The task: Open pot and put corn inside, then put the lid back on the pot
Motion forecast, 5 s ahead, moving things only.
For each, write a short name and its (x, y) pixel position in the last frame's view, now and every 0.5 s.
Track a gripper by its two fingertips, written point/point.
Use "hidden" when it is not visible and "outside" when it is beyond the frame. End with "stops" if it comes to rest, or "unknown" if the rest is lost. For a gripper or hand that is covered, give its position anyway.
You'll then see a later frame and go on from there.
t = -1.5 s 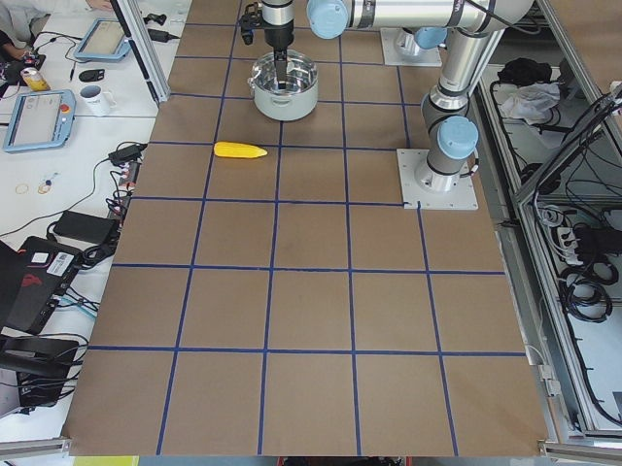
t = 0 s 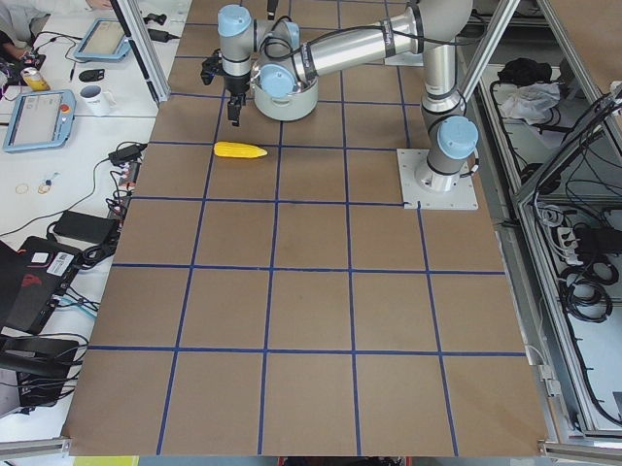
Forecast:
yellow corn cob: (239, 150) (239, 150) (239, 150) (239, 149) (242, 134) (245, 119) (255, 95) (274, 64) (283, 61) (288, 70) (286, 73)
glass pot lid: (284, 72) (284, 72) (284, 72) (284, 71) (284, 66) (285, 57) (287, 32) hidden hidden hidden hidden
robot's left gripper: (237, 127)/(243, 108) (231, 148)/(237, 129) (234, 158)/(240, 140) (237, 162)/(241, 148) (237, 152)/(239, 143) (243, 127)/(245, 120) (252, 105)/(253, 99) (271, 71)/(271, 65) (289, 71)/(290, 65) (289, 79)/(290, 74) (283, 82)/(284, 77)
robot's right gripper: (277, 29)/(280, 14) (285, 62)/(288, 45) (291, 69)/(295, 53) (293, 71)/(297, 56) (296, 72)/(298, 64) (291, 54)/(292, 46) outside outside outside stops

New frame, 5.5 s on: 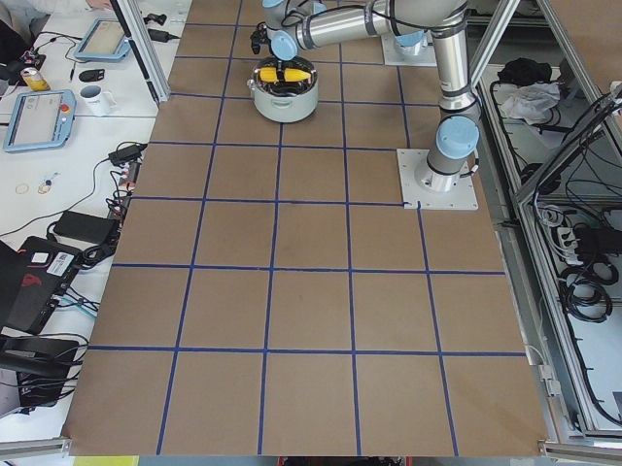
yellow corn cob: (284, 75) (284, 83) stops
robot's left gripper: (283, 83)/(283, 77) (282, 83)/(283, 68) (282, 73)/(283, 56) (265, 72)/(265, 54) (255, 77)/(255, 57) stops
robot's right gripper: outside outside outside outside (289, 7)/outside (294, 48)/(294, 40) (296, 64)/(297, 57) stops

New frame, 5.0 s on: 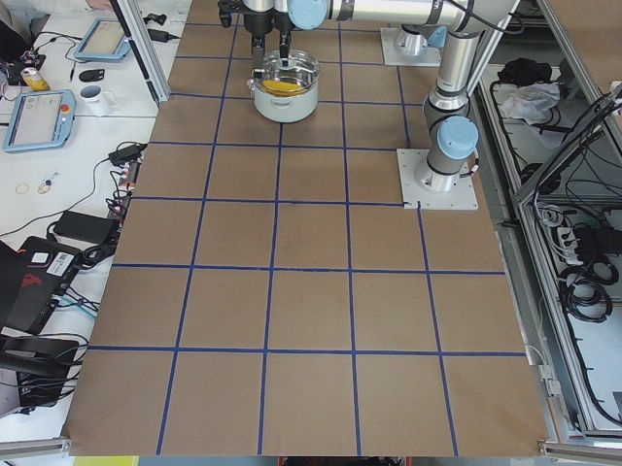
robot's right gripper: (297, 67)/(298, 60) (297, 68)/(298, 60) (297, 68)/(297, 61) (297, 69)/(298, 61) (296, 69)/(297, 61) (296, 69)/(297, 61) (295, 69)/(297, 60) (288, 55)/(290, 45) (296, 13)/(296, 1) outside outside

